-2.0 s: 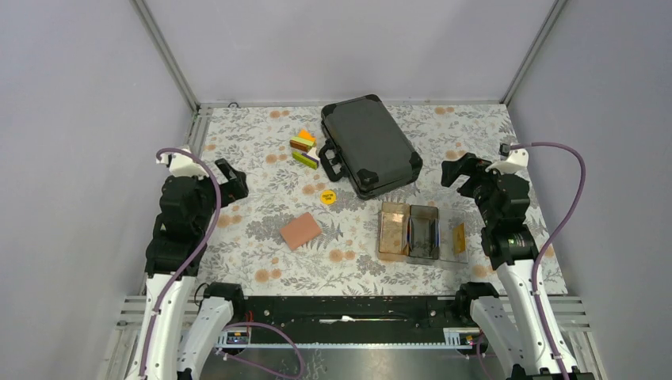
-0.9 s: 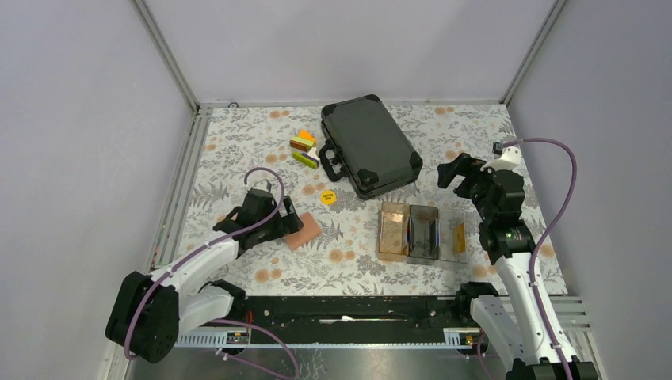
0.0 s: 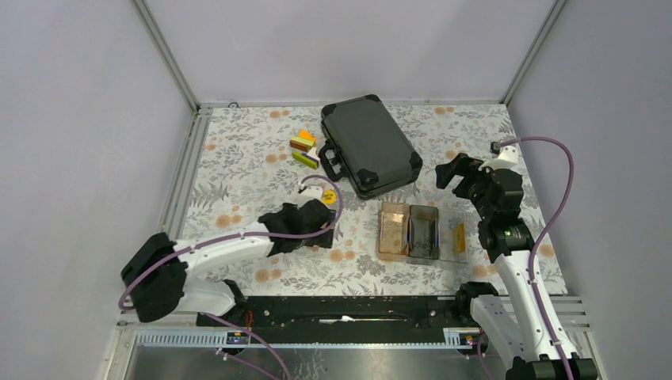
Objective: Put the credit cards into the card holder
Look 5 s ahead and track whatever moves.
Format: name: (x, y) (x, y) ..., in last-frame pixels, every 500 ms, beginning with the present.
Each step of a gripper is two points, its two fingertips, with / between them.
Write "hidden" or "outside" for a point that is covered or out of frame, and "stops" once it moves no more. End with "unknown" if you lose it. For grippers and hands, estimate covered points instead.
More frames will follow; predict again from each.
tan card holder with blue sleeves: hidden hidden hidden (327, 211) (335, 217) (344, 224) (344, 222) (341, 222) (331, 210) (327, 222) (327, 223)
robot's left gripper: (298, 231)/(328, 236) (313, 233)/(329, 241) (320, 234)/(320, 234) (319, 214)/(320, 215) (331, 223)/(332, 223) (335, 229)/(335, 229) (334, 226)/(344, 238) (336, 228)/(342, 236) (330, 216)/(331, 217) (328, 228)/(329, 229) (329, 231)/(330, 232)
robot's right gripper: (438, 166)/(465, 172) (438, 166)/(465, 172) (436, 167)/(462, 173) (384, 188)/(399, 182) (351, 210)/(354, 194) (353, 216)/(350, 209) (349, 210)/(349, 210) (344, 215)/(344, 215) (345, 212)/(350, 197) (343, 218)/(344, 210) (341, 232)/(341, 226)

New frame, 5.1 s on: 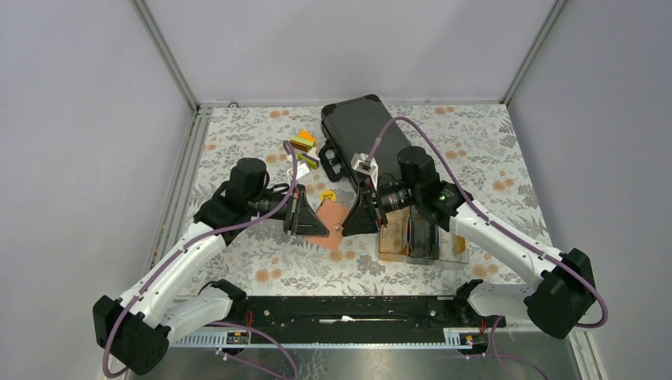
tan card holder with blue sleeves: (328, 224) (325, 226) (324, 228) (324, 228) (301, 210) (297, 207) (301, 216) (307, 229) (312, 241) (318, 250) (320, 244)
robot's left gripper: (329, 230)/(329, 232) (326, 231)/(326, 232) (326, 233)/(326, 233) (326, 232)/(326, 232) (298, 211)/(299, 211) (296, 212)/(297, 212) (296, 212)/(298, 213) (290, 228)/(307, 225) (292, 242)/(310, 236) (295, 243)/(304, 238) (294, 240)/(304, 234)
robot's right gripper: (342, 233)/(341, 229) (337, 234)/(337, 234) (336, 237)/(336, 237) (335, 241)/(335, 240) (322, 216)/(327, 209) (307, 218)/(319, 212) (309, 210)/(316, 208) (318, 224)/(318, 224) (322, 243)/(322, 243) (327, 246)/(327, 246) (323, 239)/(323, 239)

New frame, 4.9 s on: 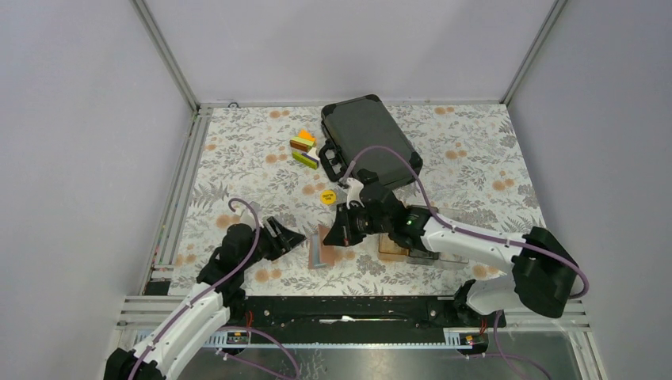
tan card holder with blue sleeves: (321, 247) (312, 232) (307, 228) (314, 230) (324, 235) (305, 243) (306, 247) stops
robot's left gripper: (293, 242)/(303, 236) (304, 235)/(311, 228) (306, 235)/(311, 228) (309, 233)/(309, 230) (309, 232)/(309, 232) (295, 238)/(295, 238) (290, 241)/(290, 241) (285, 245)/(286, 244) stops
robot's right gripper: (325, 241)/(325, 241) (313, 226)/(313, 226) (308, 220)/(308, 220) (308, 219)/(308, 219) (317, 230)/(317, 230) (313, 239)/(313, 239) (321, 240)/(332, 236) (323, 234)/(334, 229) (317, 246)/(323, 243) (317, 249)/(324, 246) (319, 241)/(328, 238)

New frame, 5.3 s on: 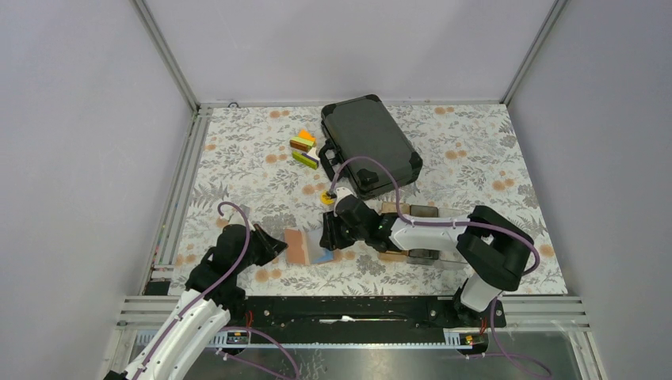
robot's left gripper: (285, 244)/(285, 244) (285, 244)/(285, 244) (286, 244)/(286, 244) (286, 246)/(286, 246) (286, 245)/(286, 245) (286, 246)/(286, 245) (286, 246)/(286, 246) (286, 246)/(287, 246) (284, 247)/(288, 245) (271, 246)/(282, 239) (278, 248)/(288, 241)
robot's right gripper: (321, 243)/(328, 241) (319, 248)/(327, 246) (305, 252)/(312, 250) (295, 250)/(301, 247) (317, 236)/(326, 233) (323, 243)/(332, 241) (313, 246)/(322, 245) (297, 248)/(305, 246) stops

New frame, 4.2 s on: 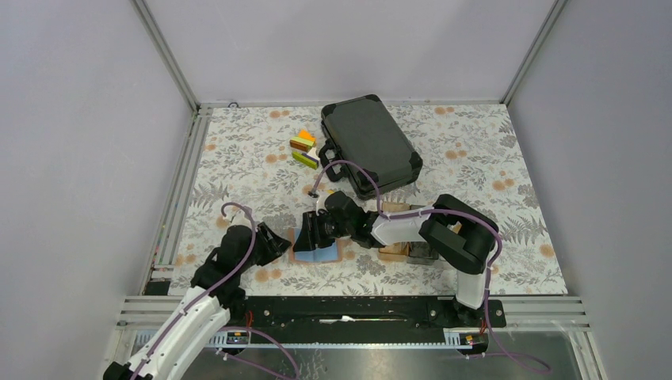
robot's left gripper: (280, 247)/(289, 243) (270, 245)/(282, 237) (284, 246)/(292, 240) (287, 246)/(293, 242) (280, 246)/(292, 240) (284, 244)/(298, 237) (290, 245)/(303, 237) (292, 245)/(302, 238) (296, 245)/(299, 242) stops
robot's right gripper: (294, 249)/(302, 246) (296, 250)/(303, 248) (299, 248)/(305, 247) (299, 248)/(306, 248) (301, 253)/(311, 250) (303, 252)/(312, 248) (304, 255)/(310, 253) (303, 256)/(309, 254) (303, 256)/(309, 254) (306, 253)/(316, 249) (370, 210)/(385, 209)

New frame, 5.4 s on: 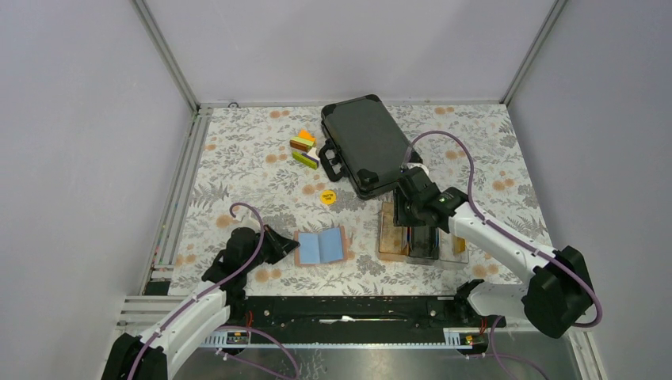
silver credit card: hidden hidden hidden hidden hidden (405, 232) (375, 220) (337, 225) (324, 244) stops
robot's right gripper: (395, 220)/(405, 220) (399, 227)/(407, 227) (400, 229)/(407, 229) (401, 230)/(405, 230) (403, 229)/(404, 229) (403, 225)/(403, 225) (387, 208)/(387, 208) (335, 225)/(335, 225) (325, 240)/(325, 240) stops

